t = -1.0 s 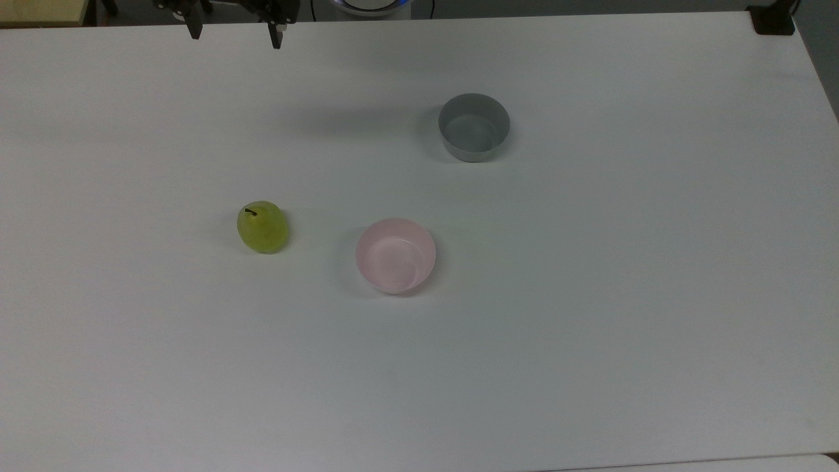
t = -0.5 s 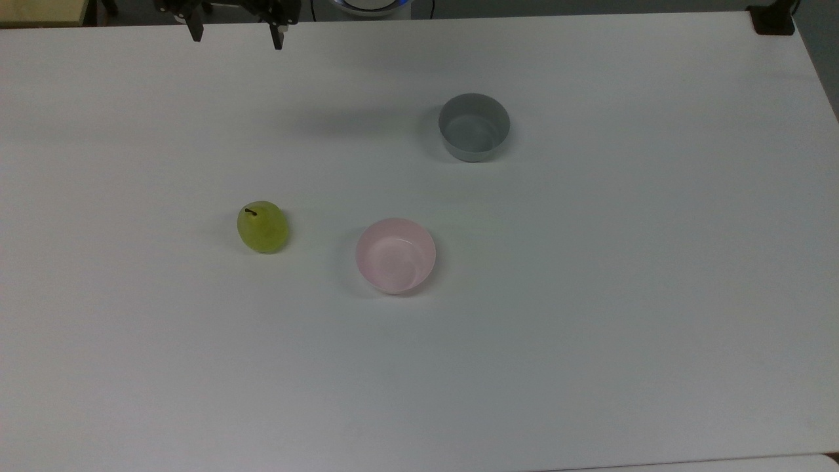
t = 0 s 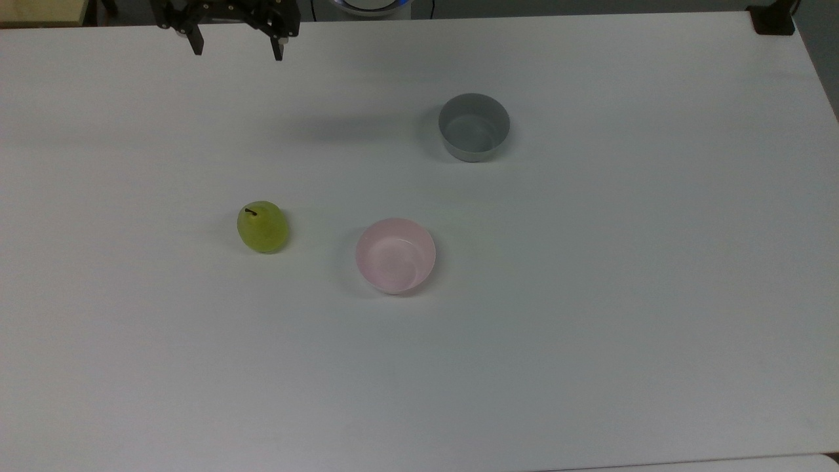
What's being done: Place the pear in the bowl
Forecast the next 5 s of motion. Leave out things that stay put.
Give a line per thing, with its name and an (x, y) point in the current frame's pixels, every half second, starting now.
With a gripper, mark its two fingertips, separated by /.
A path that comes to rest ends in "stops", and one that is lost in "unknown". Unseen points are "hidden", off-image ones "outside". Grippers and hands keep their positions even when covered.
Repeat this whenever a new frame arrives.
green pear: (264, 227) (264, 227) (264, 227) (264, 227) (257, 224) (240, 211) (252, 191) (317, 199) (371, 220) (395, 251) (399, 260)
gripper: (204, 51)/(276, 56) (185, 118)/(256, 126) (201, 192)/(267, 196) (234, 227)/(293, 227) (233, 231)/(277, 230) (215, 216)/(262, 216) (204, 185)/(256, 187) (304, 200)/(354, 197) (343, 221)/(391, 217) (376, 254)/(420, 251) (368, 258)/(428, 254)

